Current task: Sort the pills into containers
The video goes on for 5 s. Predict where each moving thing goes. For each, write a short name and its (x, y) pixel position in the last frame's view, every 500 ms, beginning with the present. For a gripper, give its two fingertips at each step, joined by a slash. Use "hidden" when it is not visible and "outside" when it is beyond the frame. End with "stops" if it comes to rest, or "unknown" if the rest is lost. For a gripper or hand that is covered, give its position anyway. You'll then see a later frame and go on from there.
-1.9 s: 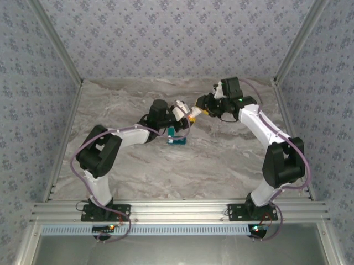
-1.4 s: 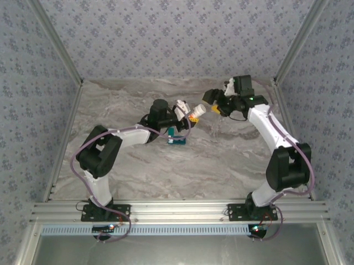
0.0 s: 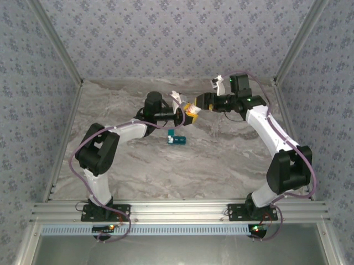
robot's right gripper: (194, 103)/(202, 105) (196, 102)/(202, 104) (194, 101)/(199, 102) (191, 101)/(198, 106) (204, 96)/(213, 101) (199, 97)/(206, 100) (197, 99)/(203, 101) (196, 100)/(201, 102) (196, 102)/(200, 104) (198, 103)/(204, 109) (207, 95)/(216, 100)

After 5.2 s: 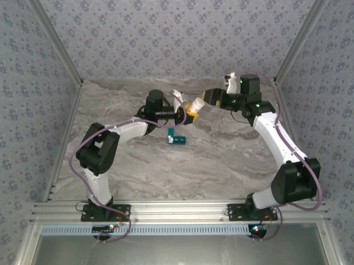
robot's left gripper: (196, 109)/(198, 115) (196, 112)/(198, 118) (197, 111)/(198, 117) (193, 114)/(197, 120) (194, 110)/(198, 117) (192, 107)/(195, 113) (193, 109)/(195, 115) (193, 109)/(195, 115) (192, 111)/(197, 117) (189, 107)/(192, 112) (192, 107)/(194, 112)
robot's right gripper: (203, 96)/(212, 99) (196, 101)/(204, 102) (196, 102)/(201, 103) (195, 105)/(200, 109) (201, 98)/(208, 105) (198, 96)/(206, 99) (193, 100)/(200, 102) (192, 100)/(197, 102) (193, 103)/(200, 108) (203, 95)/(211, 100) (191, 98)/(200, 100)

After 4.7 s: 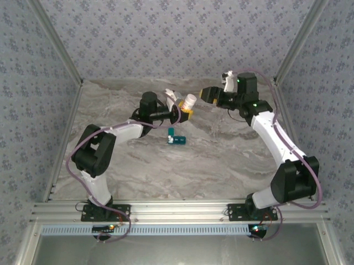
white and orange pill bottle: (188, 103) (189, 105) (190, 105) (190, 105) (194, 107) (195, 108) (193, 107) (190, 106) stops
robot's right gripper: (200, 94)/(208, 98) (190, 99)/(198, 100) (190, 98)/(197, 99) (191, 99)/(195, 100) (192, 103)/(197, 106) (205, 92)/(214, 97) (200, 95)/(209, 97) (194, 98)/(203, 98) (188, 99)/(196, 99) stops

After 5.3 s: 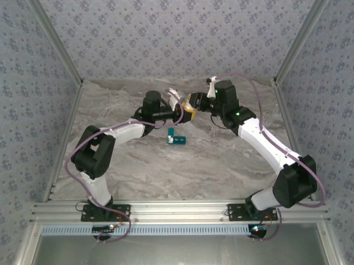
white and orange pill bottle: (190, 108) (192, 110) (209, 118) hidden (215, 128) hidden hidden hidden hidden hidden hidden
robot's left gripper: (192, 107)/(195, 112) (186, 106)/(195, 119) (166, 102)/(180, 112) (140, 102)/(157, 103) (131, 104)/(149, 101) (135, 102)/(152, 100) (155, 107)/(155, 107) (163, 119)/(163, 119) (166, 122)/(166, 122) (169, 125)/(169, 125) (171, 126)/(171, 126)
robot's right gripper: (190, 98)/(195, 99) (194, 101)/(199, 102) (208, 112)/(214, 112) (214, 117)/(219, 118) (212, 120)/(223, 122) (205, 105)/(217, 105) (184, 133)/(195, 131) (179, 137)/(190, 135) (179, 139)/(190, 136) stops

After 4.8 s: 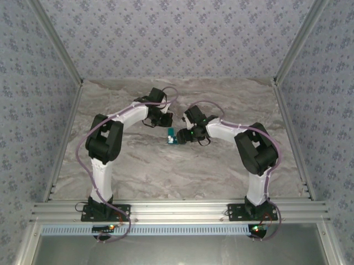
robot's left gripper: (170, 125)/(170, 125) (171, 126)/(171, 126) (163, 123)/(163, 123) (165, 128)/(165, 128) (168, 129)/(168, 129) (168, 131)/(168, 131) (168, 136)/(168, 136) (159, 131)/(159, 131) (164, 137)/(164, 137) (169, 139)/(169, 139) (172, 140)/(172, 140)

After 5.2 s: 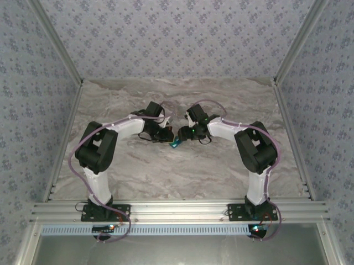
robot's left gripper: (173, 142)/(173, 142) (175, 144)/(175, 144) (176, 145)/(176, 145) (177, 145)/(177, 145) (176, 146)/(176, 146) (176, 146)/(176, 146) (175, 146)/(175, 146) (175, 142)/(175, 142) (165, 122)/(167, 122) (166, 126)/(169, 126) (173, 140)/(176, 140)
robot's right gripper: (181, 137)/(192, 136) (181, 137)/(192, 136) (181, 137)/(192, 136) (181, 137)/(192, 136) (181, 137)/(191, 137) (181, 137)/(191, 137) (181, 137)/(191, 137) (181, 137)/(192, 136) (180, 125)/(191, 125) (183, 122)/(194, 123) (183, 134)/(193, 134)

